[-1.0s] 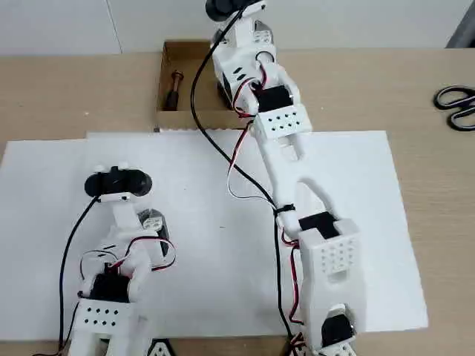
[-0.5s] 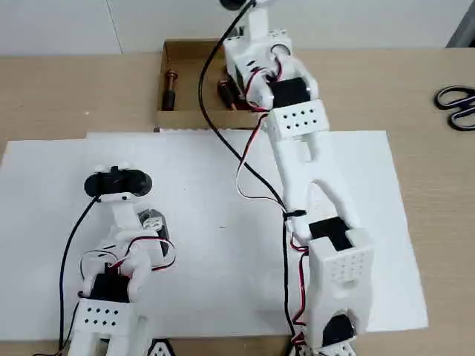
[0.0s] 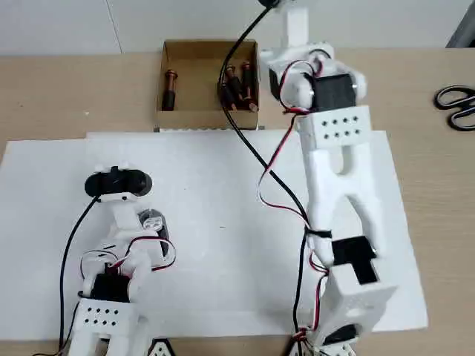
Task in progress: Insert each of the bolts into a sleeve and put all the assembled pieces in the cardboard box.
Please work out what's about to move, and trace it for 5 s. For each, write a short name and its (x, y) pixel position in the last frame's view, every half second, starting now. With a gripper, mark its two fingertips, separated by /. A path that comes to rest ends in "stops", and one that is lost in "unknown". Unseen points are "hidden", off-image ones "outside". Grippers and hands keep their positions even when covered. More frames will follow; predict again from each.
right gripper: (280, 65)/(295, 62) (297, 120)/(311, 119) (313, 176)/(327, 175) (324, 227)/(336, 227) (313, 237)/(324, 236) (309, 243)/(319, 243) stops

